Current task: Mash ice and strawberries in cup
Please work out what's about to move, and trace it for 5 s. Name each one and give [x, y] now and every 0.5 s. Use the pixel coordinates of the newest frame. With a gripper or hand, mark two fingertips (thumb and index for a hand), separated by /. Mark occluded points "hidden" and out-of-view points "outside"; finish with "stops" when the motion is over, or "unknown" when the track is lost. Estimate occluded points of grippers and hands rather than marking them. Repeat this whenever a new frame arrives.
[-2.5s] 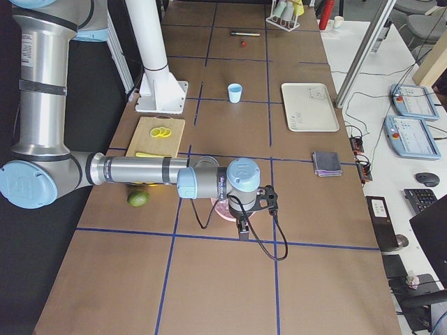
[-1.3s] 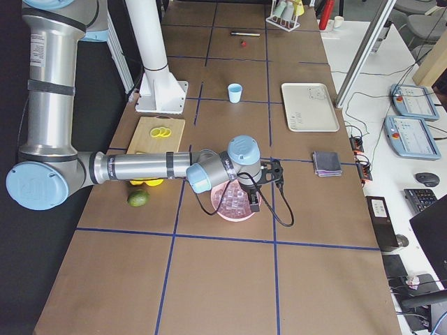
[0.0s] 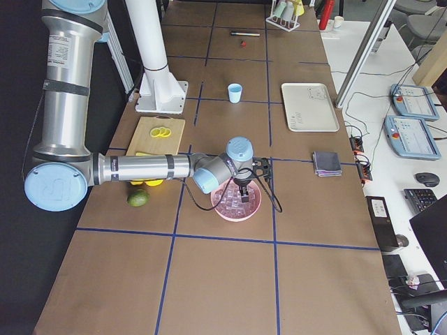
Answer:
clear ice cube: [240, 204] [240, 204] [240, 204] [240, 204] [240, 204] [241, 203] [241, 202] [247, 175] [254, 144] [254, 112] [245, 92]
human hand: outside outside outside outside outside outside [434, 184]/[427, 179] [432, 187]/[426, 186] [429, 191]/[425, 194] outside outside
robot's right gripper: [242, 181]/[245, 199] [241, 183]/[244, 199] [240, 187]/[242, 201] [239, 189]/[241, 201] [238, 190]/[240, 202] [238, 191]/[240, 200] [239, 192]/[240, 197] [242, 178]/[243, 183] [254, 143]/[255, 148] [253, 109]/[254, 113] [244, 87]/[244, 89]

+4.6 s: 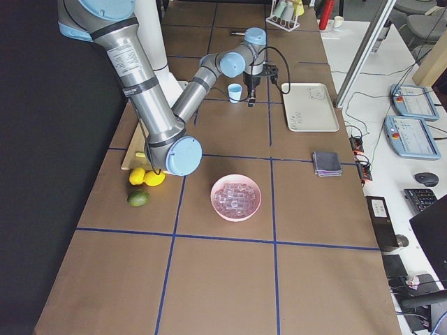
clear ice cube: [251, 106] [244, 89] [238, 83] [236, 84] hidden hidden hidden hidden hidden hidden hidden
robot's right gripper: [251, 104]/[251, 107] [243, 83]/[243, 86] [238, 80]/[237, 83] [237, 84]/[236, 88] [238, 79]/[236, 89] [243, 91]/[243, 102] [246, 117]/[249, 132] [238, 150]/[242, 167] [233, 164]/[236, 181] [231, 173]/[234, 191] [231, 178]/[233, 196]

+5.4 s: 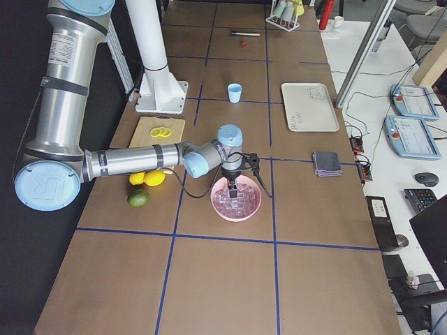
clear ice cube: [230, 198] [230, 198] [230, 198] [230, 197] [230, 196] [230, 187] [232, 172] [239, 138] [247, 103] [246, 89] [240, 86]
robot's right gripper: [231, 180]/[233, 197] [230, 182]/[232, 198] [229, 183]/[231, 198] [229, 185]/[230, 198] [228, 189]/[229, 198] [228, 191]/[228, 195] [232, 167]/[232, 172] [247, 130]/[247, 134] [249, 96]/[249, 99] [248, 76]/[248, 79] [242, 77]/[242, 80]

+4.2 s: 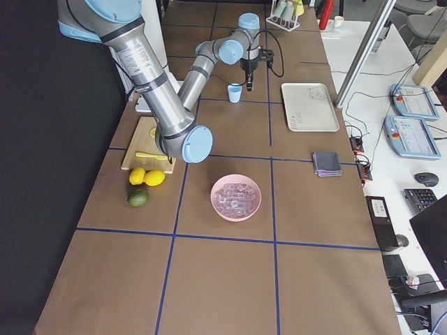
clear ice cube: [249, 91] [244, 88] [238, 84] hidden hidden hidden hidden hidden hidden hidden hidden
robot's right gripper: [249, 87]/[249, 90] [247, 74]/[247, 76] [239, 80]/[239, 83] [235, 85]/[235, 88] [236, 82]/[235, 89] [238, 79]/[237, 89] [245, 91]/[245, 102] [255, 121]/[259, 135] [246, 166]/[253, 184] [235, 189]/[242, 208] [227, 196]/[236, 213]

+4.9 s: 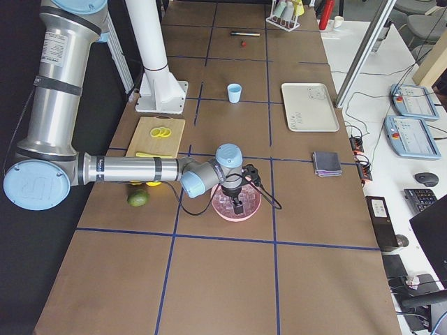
clear ice cube: hidden hidden [240, 211] [240, 211] [240, 211] [240, 211] [240, 211] [240, 211] [239, 210] [239, 206] [239, 202]
robot's right gripper: [229, 195]/[237, 212] [226, 199]/[233, 214] [228, 204]/[230, 209] [230, 206]/[230, 206] [230, 199]/[234, 209] [232, 193]/[238, 208] [234, 196]/[239, 210] [233, 198]/[237, 211] [233, 199]/[237, 210] [233, 199]/[237, 209] [234, 200]/[236, 204]

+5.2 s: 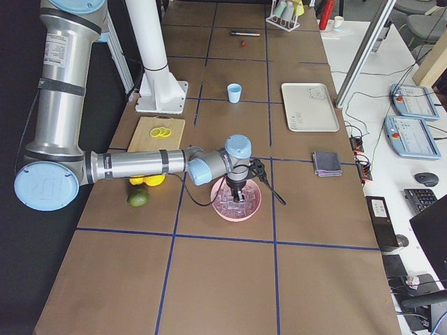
clear ice cube: [239, 201] [248, 153] [248, 122] [246, 94] [244, 76] hidden hidden hidden hidden hidden hidden
robot's right gripper: [234, 196]/[236, 200] [244, 149]/[246, 153] [251, 104]/[251, 107] [248, 78]/[248, 81] [242, 76]/[241, 79] [236, 84]/[235, 86] [235, 84]/[234, 90] [238, 79]/[235, 89] [253, 85]/[252, 96] [275, 111]/[279, 124] [275, 151]/[284, 168]

